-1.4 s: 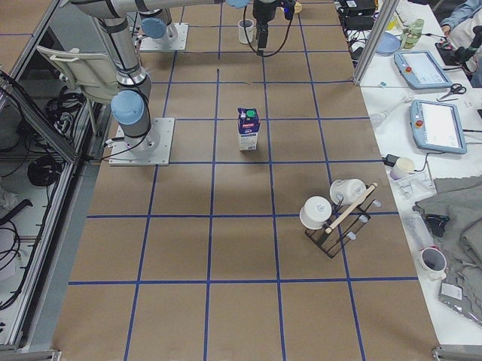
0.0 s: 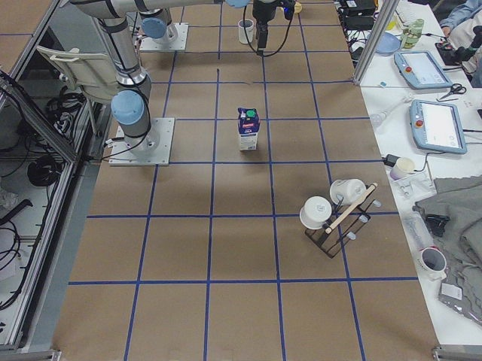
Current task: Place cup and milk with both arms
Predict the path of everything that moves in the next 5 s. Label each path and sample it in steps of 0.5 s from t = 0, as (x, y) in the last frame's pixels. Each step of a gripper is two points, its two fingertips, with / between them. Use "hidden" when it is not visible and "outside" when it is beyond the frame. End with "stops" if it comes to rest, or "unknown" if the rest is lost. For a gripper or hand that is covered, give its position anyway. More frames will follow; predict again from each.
white mug: (246, 32) (246, 32) (246, 32) (246, 32) (246, 32) (246, 32) (246, 32) (246, 32) (247, 31) (252, 30) (266, 32)
left gripper: outside outside outside outside outside outside outside outside (243, 25)/(246, 24) (247, 23)/(251, 22) (261, 25)/(264, 24)

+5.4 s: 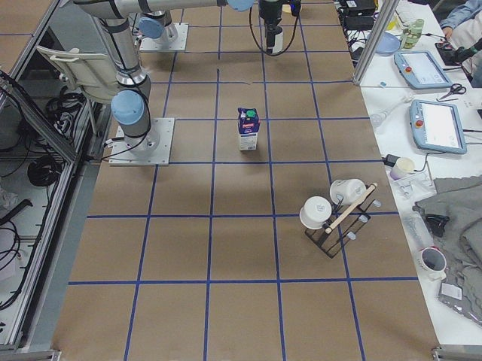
white mug: (275, 40) (273, 56) (271, 72) stops
blue and white milk carton: (249, 129) (249, 129) (249, 129) (249, 129) (249, 129) (249, 129) (249, 129) (253, 124) (265, 107) (277, 90) (280, 82)
left gripper: (268, 33)/(272, 32) (266, 49)/(270, 48) (264, 64)/(268, 64) outside outside outside outside outside outside outside outside
right gripper: (270, 54)/(270, 47) (270, 54)/(270, 47) (270, 55)/(270, 47) (268, 69)/(269, 61) (267, 88)/(268, 79) (260, 102)/(261, 93) (253, 115)/(253, 106) (252, 117)/(253, 109) (264, 98)/(264, 91) (276, 79)/(276, 73) (280, 71)/(280, 65)

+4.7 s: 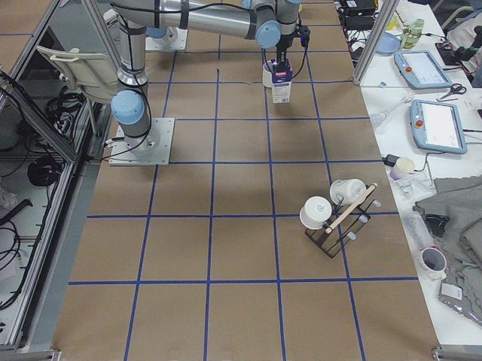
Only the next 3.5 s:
right gripper: (281, 71)/(281, 65) (279, 70)/(279, 65) (277, 70)/(277, 64) (275, 63)/(275, 56) (272, 51)/(272, 45) (269, 54)/(269, 47) (267, 57)/(267, 50) (266, 59)/(266, 51)

